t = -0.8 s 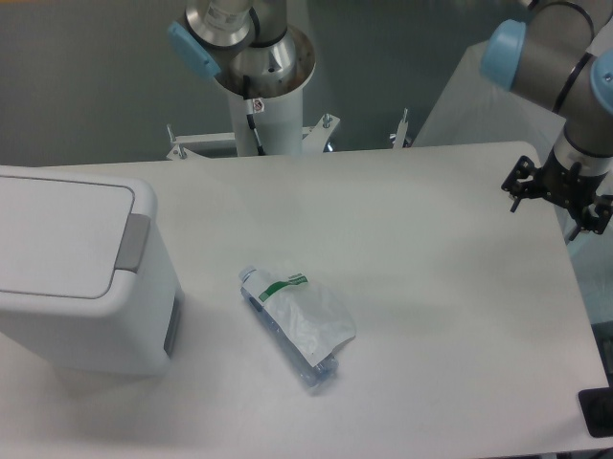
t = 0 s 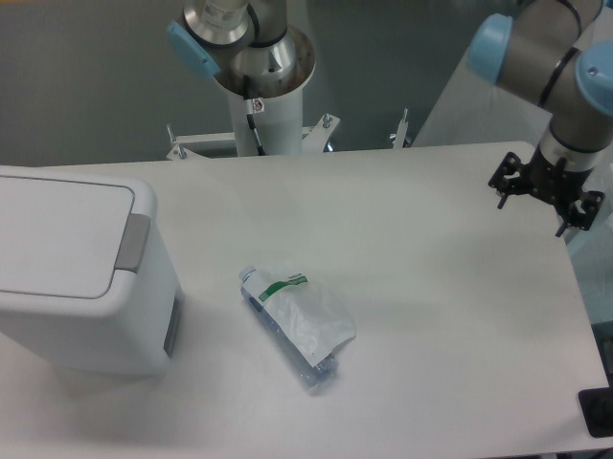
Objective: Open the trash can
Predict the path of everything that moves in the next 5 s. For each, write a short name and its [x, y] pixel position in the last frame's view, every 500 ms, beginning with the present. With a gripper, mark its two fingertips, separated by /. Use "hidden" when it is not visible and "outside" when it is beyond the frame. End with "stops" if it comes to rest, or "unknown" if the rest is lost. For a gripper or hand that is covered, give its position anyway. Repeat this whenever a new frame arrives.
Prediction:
white trash can lid: [59, 236] [59, 236] [59, 236] [59, 236] [59, 236] [59, 236] [59, 236] [59, 236] [45, 213] [2, 143] hidden
gripper: [562, 231]/[507, 205] [530, 223]/[474, 202] [461, 249]/[402, 233] [372, 270]/[308, 254] [295, 266]/[225, 245] [237, 281]/[162, 267] [223, 263]/[151, 248] [212, 264]/[142, 249] [211, 269]/[141, 253] [213, 271]/[143, 257] [223, 267]/[151, 253]

